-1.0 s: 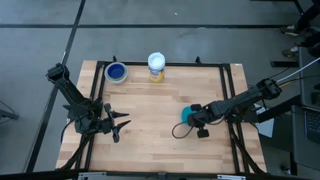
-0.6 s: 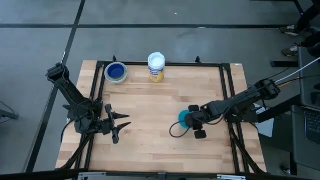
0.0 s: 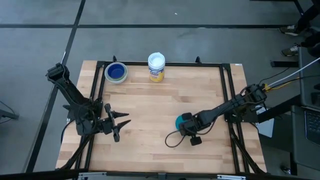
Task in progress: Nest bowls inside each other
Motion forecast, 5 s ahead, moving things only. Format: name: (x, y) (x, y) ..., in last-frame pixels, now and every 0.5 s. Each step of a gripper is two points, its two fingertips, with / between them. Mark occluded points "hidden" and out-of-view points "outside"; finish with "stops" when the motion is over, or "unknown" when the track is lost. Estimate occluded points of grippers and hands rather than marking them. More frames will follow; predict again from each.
teal bowl: (185, 123) (182, 119) (179, 114) (174, 116) (169, 118) (146, 99) (123, 80) (115, 73) stops
robot's left gripper: (129, 115)/(131, 120) (144, 112)/(144, 113) (159, 127)/(157, 127) (163, 127)/(161, 127) (164, 123)/(162, 124) (156, 109)/(156, 109) (130, 88)/(130, 88) (124, 79)/(124, 79) (121, 73)/(121, 73) (122, 73)/(122, 73) (121, 71)/(124, 73)
robot's right gripper: (187, 133)/(187, 132) (190, 121)/(190, 121) (186, 115)/(186, 115) (179, 120)/(178, 119) (174, 121)/(174, 121) (172, 124)/(169, 122) (185, 128)/(182, 123) (189, 137)/(188, 132) (198, 145)/(197, 140) (201, 144)/(200, 139) (203, 139)/(204, 132)

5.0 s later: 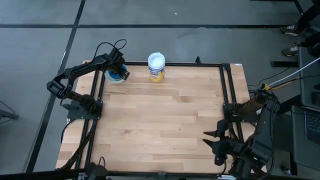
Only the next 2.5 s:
robot's left gripper: (121, 71)/(124, 73) (131, 70)/(133, 73) (121, 77)/(122, 82) (124, 89)/(124, 94) (126, 92)/(127, 97) (125, 85)/(127, 88)
robot's right gripper: (203, 139)/(204, 132) (203, 137)/(204, 131) (215, 105)/(216, 99) (213, 102)/(214, 96) (210, 105)/(211, 100) (207, 110)/(208, 108)

